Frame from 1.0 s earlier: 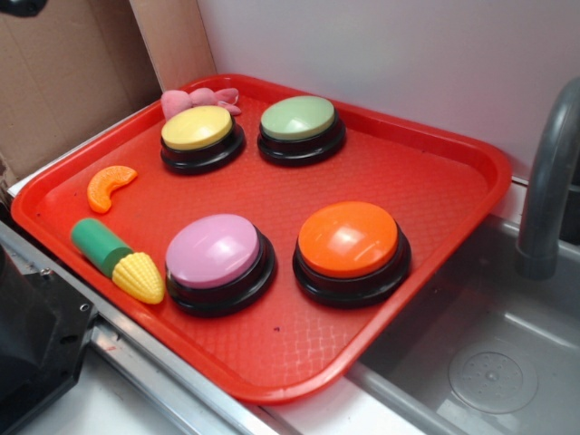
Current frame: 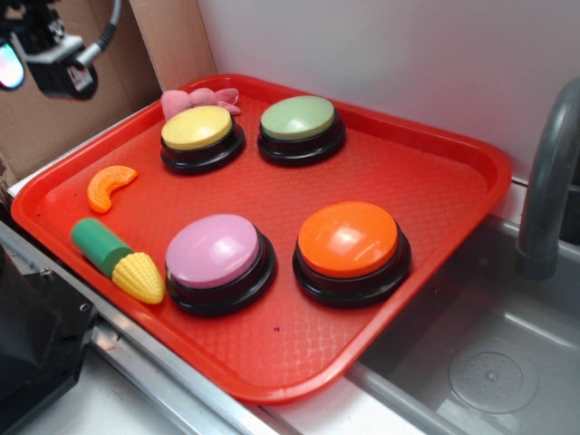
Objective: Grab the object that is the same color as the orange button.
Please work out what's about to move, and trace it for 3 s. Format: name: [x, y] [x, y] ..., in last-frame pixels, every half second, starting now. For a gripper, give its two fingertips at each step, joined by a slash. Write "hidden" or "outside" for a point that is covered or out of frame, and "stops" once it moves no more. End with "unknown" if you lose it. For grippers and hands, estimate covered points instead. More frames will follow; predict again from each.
robot's right gripper: [19, 91]/[79, 98] [49, 157]/[111, 162] [71, 185]/[130, 185] [79, 200]/[135, 194] [82, 199]/[135, 190] [91, 195]/[126, 190] [94, 196]/[125, 192]

